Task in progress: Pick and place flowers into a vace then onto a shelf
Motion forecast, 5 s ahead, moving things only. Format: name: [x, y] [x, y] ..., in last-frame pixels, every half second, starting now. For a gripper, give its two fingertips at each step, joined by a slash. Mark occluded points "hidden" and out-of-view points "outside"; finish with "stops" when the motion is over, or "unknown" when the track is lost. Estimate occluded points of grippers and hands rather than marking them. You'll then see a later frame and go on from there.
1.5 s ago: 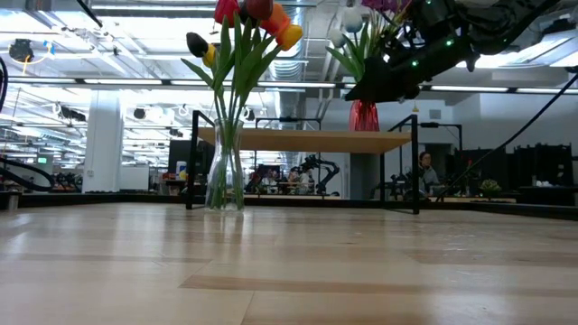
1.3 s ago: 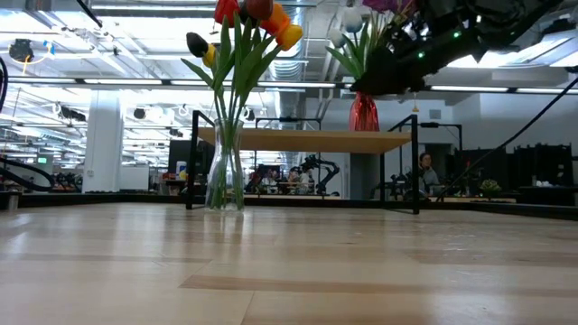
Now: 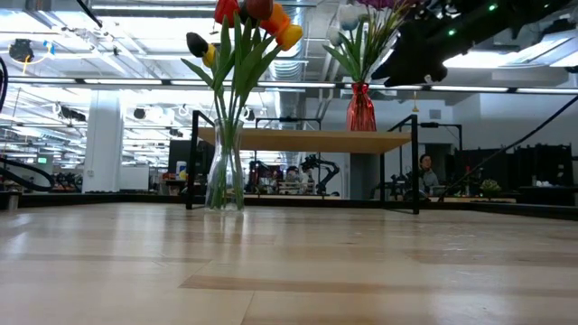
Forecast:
robot's left gripper: outside outside outside outside outside [170, 81]/[172, 69] [184, 115]/[193, 103] [190, 130]/[201, 118] [184, 124]/[202, 118] [195, 133]/[212, 129] [203, 137]/[221, 133]
robot's right gripper: [370, 78]/[382, 85] [400, 45]/[401, 66] [424, 31]/[418, 65] [456, 68]/[439, 93] [462, 84]/[444, 108] [463, 87]/[444, 107] [487, 77]/[454, 102] [488, 77]/[455, 102] [498, 73]/[460, 99] [499, 75]/[460, 101] [499, 81]/[461, 104]

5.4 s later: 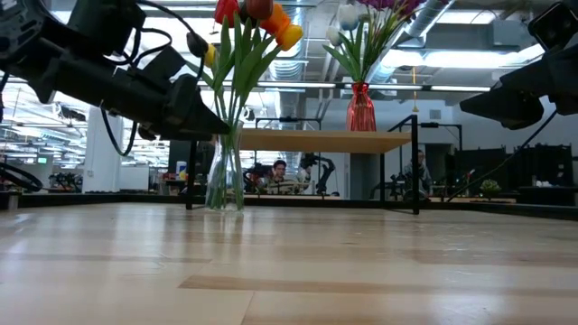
robot's left gripper: [212, 135]/[227, 131] [216, 136]/[230, 133] [221, 136]/[233, 134] [225, 129]/[236, 127] [225, 131]/[236, 129] [225, 131]/[237, 130] stops

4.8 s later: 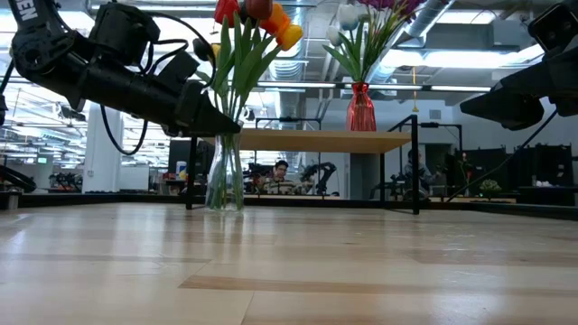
clear glass vase: [226, 166] [226, 166] [226, 166] [225, 166] [228, 162] [243, 145] [251, 100] [247, 53] [236, 57] [240, 76] [255, 97]
red, orange and yellow tulip bouquet: [239, 79] [239, 79] [239, 79] [238, 79] [238, 74] [245, 54] [248, 29] [244, 11] [234, 9] [238, 14] [259, 35]
robot's left gripper: [228, 132]/[238, 130] [234, 127]/[244, 126] [233, 130]/[243, 129] [234, 130]/[241, 129] [236, 127]/[243, 125] [246, 112]/[252, 107] [268, 88]/[275, 79] [247, 12]/[252, 0] [235, 27]/[243, 20] [239, 48]/[247, 41] [258, 69]/[265, 64]

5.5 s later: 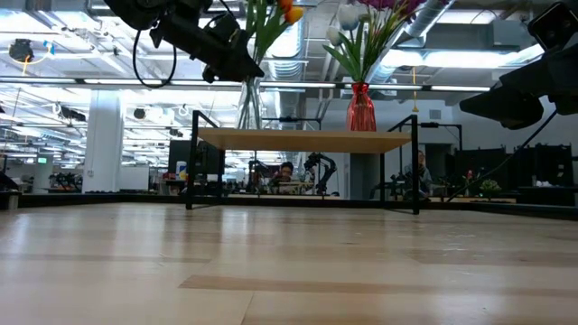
robot's left gripper: [253, 78]/[261, 74] [253, 81]/[262, 77] [256, 80]/[265, 75] [252, 84]/[264, 80] [247, 75]/[258, 71] [229, 69]/[238, 65] [199, 26]/[202, 6] [190, 23]/outside [169, 45]/[135, 14] [173, 63]/[145, 36] [166, 104]/[139, 81]
robot's right gripper: [499, 84]/[460, 106] [499, 84]/[461, 106] [500, 83]/[461, 106] [500, 83]/[461, 106] [500, 83]/[461, 107] [499, 84]/[461, 107] [469, 99]/[445, 110] [456, 79]/[439, 97] [478, 75]/[459, 92] [482, 79]/[460, 92] [482, 77]/[460, 96]

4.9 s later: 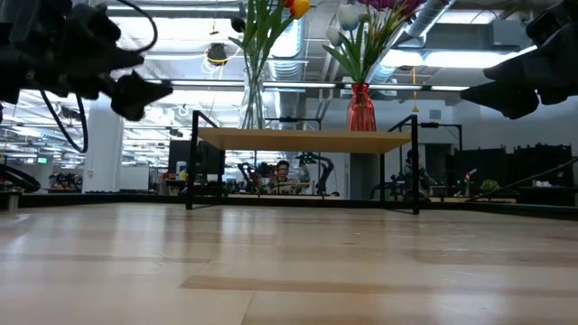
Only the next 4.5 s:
robot's left gripper: [170, 90]/[143, 65] [144, 111]/[110, 83] [145, 76]/[112, 44] stops

